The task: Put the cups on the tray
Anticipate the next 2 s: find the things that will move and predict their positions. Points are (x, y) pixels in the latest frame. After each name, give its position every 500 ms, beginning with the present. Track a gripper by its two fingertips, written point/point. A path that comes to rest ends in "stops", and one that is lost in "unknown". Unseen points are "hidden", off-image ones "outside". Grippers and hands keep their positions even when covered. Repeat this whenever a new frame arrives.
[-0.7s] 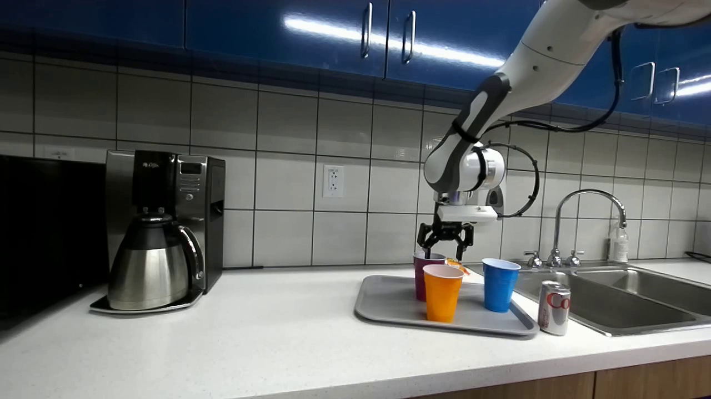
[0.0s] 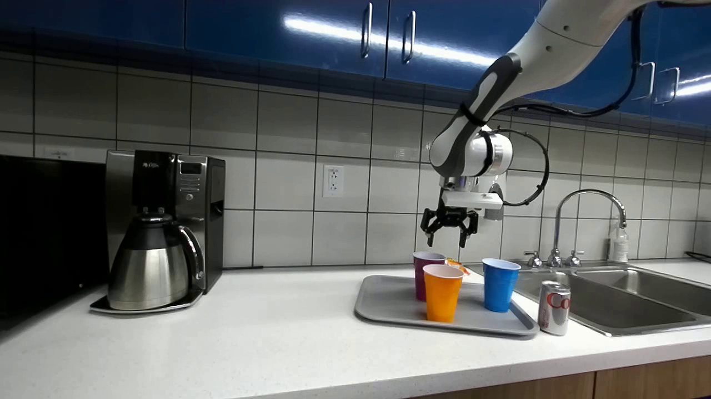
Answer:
gripper: (460, 246)/(431, 246) (469, 239)/(439, 239) (482, 239)/(454, 240) (498, 240)/(471, 241) (505, 239)/(478, 241)

